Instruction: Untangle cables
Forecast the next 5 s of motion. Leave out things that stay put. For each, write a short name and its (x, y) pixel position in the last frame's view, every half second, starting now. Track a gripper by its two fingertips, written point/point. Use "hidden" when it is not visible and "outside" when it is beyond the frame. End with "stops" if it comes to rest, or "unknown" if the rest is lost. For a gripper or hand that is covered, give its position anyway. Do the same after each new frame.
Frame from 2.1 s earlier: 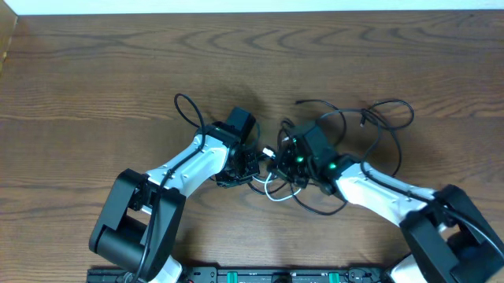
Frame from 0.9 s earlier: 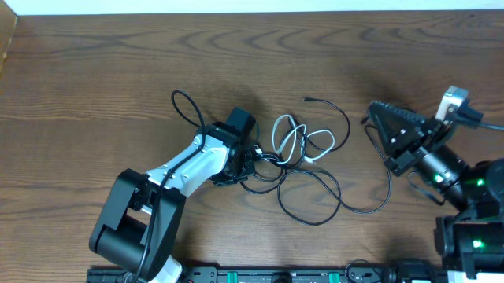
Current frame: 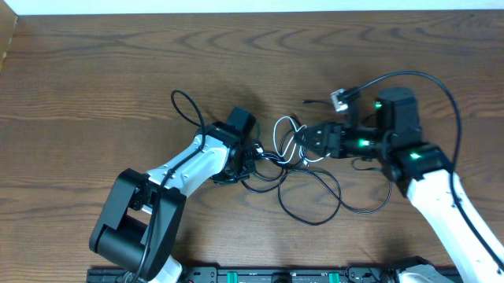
white cable: (298, 143) (297, 143) (295, 141) (294, 141) (296, 135) (299, 128) (301, 124) (302, 130) stops
robot's left gripper: (239, 176)/(243, 175) (239, 176)/(243, 175) (239, 176)/(243, 175) (239, 176)/(243, 175) (239, 176)/(243, 175) (240, 172)/(244, 171) (232, 166)/(252, 160) (240, 156)/(268, 150) (243, 169)/(268, 162) (250, 164)/(273, 155) (254, 159)/(278, 150)
robot's right gripper: (295, 136)/(306, 137) (285, 150)/(301, 152) (292, 154)/(304, 156) (290, 153)/(292, 153) (285, 145)/(285, 145) (290, 137)/(290, 137) (295, 137)/(295, 137) (296, 141)/(296, 141) stops

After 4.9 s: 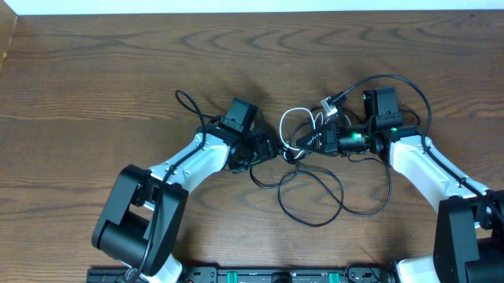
white cable: (303, 131) (304, 139) (303, 144) (302, 146) (303, 149) (304, 153) (305, 155) (306, 157) (307, 159) (312, 146) (317, 140)
looped black cable: (303, 167) (304, 169) (303, 171) (303, 173) stops
robot's left gripper: (252, 161)/(275, 152) (256, 157)/(281, 147) (248, 166)/(276, 158) (228, 178)/(254, 173) (235, 136)/(263, 131) (247, 163)/(273, 154) (253, 176)/(264, 172) (252, 180)/(257, 178) (275, 166)/(277, 166) (284, 149)/(286, 149) (290, 160)/(291, 161)
robot's right gripper: (297, 143)/(297, 143) (285, 157)/(285, 157) (284, 160)/(284, 160) (292, 156)/(292, 156) (293, 162)/(293, 162) (294, 167)/(294, 167) (301, 166)/(301, 166) (304, 177)/(304, 177) (288, 187)/(288, 187) (295, 160)/(295, 160) (312, 147)/(312, 147)

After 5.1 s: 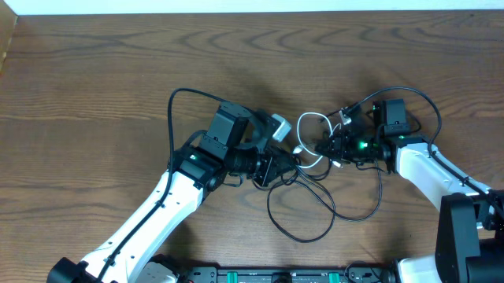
white cable: (318, 140) (319, 143) (310, 143) (313, 142) (316, 135) (321, 102) (327, 69) (368, 63) (419, 63) (470, 63) (479, 129)
looped black cable: (304, 177) (303, 177) (298, 175) (286, 168) (277, 163) stops
long black cable: (342, 171) (342, 170) (335, 168) (323, 167) (313, 166) stops
robot's left gripper: (294, 164)/(295, 165) (298, 156)/(299, 157) (245, 150)/(246, 150) (201, 151)/(202, 151) (203, 154)/(205, 153) (213, 168)/(215, 168) (213, 171)/(217, 170) (211, 171)/(220, 169) (198, 175)/(233, 165) stops
robot's right gripper: (317, 149)/(317, 149) (316, 151)/(316, 151) (314, 151)/(314, 151) (315, 153)/(315, 153) (314, 151)/(314, 151) (313, 121)/(313, 121) (324, 77)/(324, 77) (371, 28)/(371, 28) (435, 30)/(435, 30) (484, 69)/(484, 69) (485, 104)/(498, 113)

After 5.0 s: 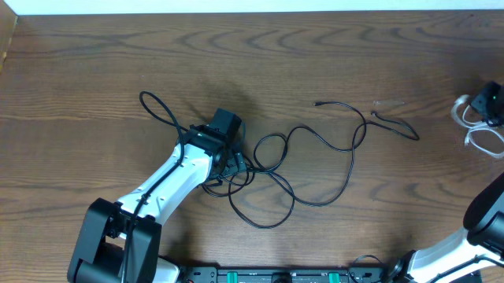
white cable: (479, 129) (486, 137) stops
robot's right gripper: (485, 104)/(498, 113) (465, 95)/(493, 119) (442, 91)/(469, 116) stops

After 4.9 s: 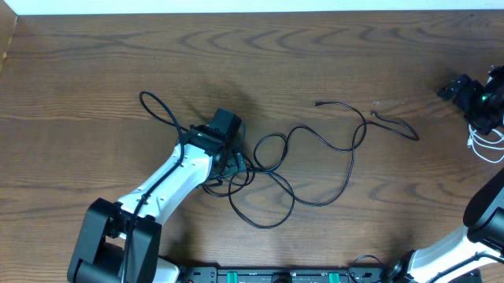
robot's right gripper: (442, 91)/(468, 116) (442, 91)/(468, 116) (442, 91)/(468, 116) (442, 91)/(468, 116) (442, 91)/(468, 116) (441, 91)/(467, 115) (418, 126)/(426, 137) (343, 128)/(349, 131) (280, 148)/(296, 149) (266, 158)/(283, 159) (274, 154)/(294, 156)

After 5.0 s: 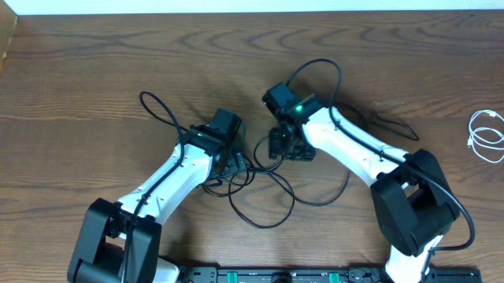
looped black cable: (280, 161) (276, 160) (271, 132) (277, 120) (282, 108) (285, 107) (286, 108) (289, 112) (309, 93) stops
long black cable: (313, 164) (314, 164) (321, 153) (324, 147) (326, 140) stops
robot's left gripper: (198, 176)/(233, 165) (198, 176)/(233, 165) (198, 176)/(233, 165) (198, 175)/(233, 165) (198, 175)/(233, 165) (203, 179)/(238, 168) (246, 161)/(275, 154) (240, 149)/(268, 156) (237, 152)/(265, 159) (234, 157)/(263, 160) (230, 162)/(259, 155)
robot's right gripper: (274, 154)/(294, 156) (277, 161)/(277, 161) (274, 113)/(274, 113) (288, 83)/(288, 83) (300, 82)/(300, 82) (301, 85)/(301, 85) (302, 89)/(302, 89) (304, 91)/(307, 92) (311, 96)/(317, 100) (315, 102)/(332, 108) (278, 127)/(302, 120)

